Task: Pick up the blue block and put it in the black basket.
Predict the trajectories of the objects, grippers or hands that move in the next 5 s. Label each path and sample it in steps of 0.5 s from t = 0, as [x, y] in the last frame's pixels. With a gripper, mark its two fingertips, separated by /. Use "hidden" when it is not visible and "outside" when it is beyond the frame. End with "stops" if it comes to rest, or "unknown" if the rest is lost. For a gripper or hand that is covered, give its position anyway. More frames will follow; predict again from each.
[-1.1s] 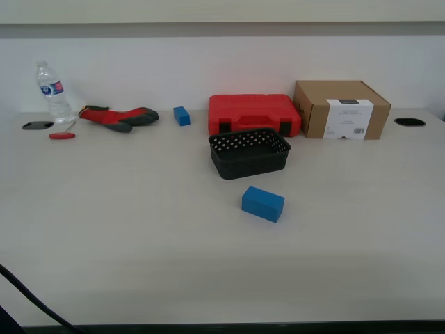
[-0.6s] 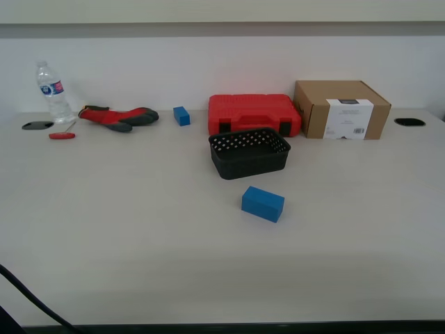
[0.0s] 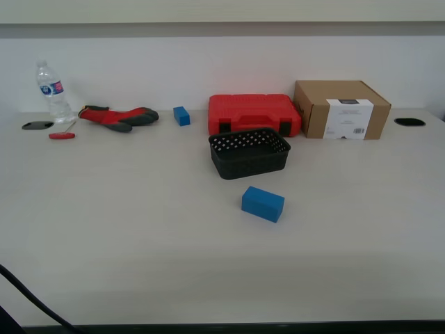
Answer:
blue block: [263, 204] [263, 204] [263, 204] [263, 204] [263, 205] [259, 192] [252, 158] [247, 134] [245, 152] stops
robot's left gripper: outside [181, 44]/[181, 44] [248, 167]/[248, 167] [263, 202]/[263, 202] [275, 178]/[277, 199] [262, 194]/[262, 205] [246, 118]/[250, 128] [246, 129]/[251, 138] [242, 124]/[253, 141] [249, 126]/[249, 126] [250, 125]/[250, 125]

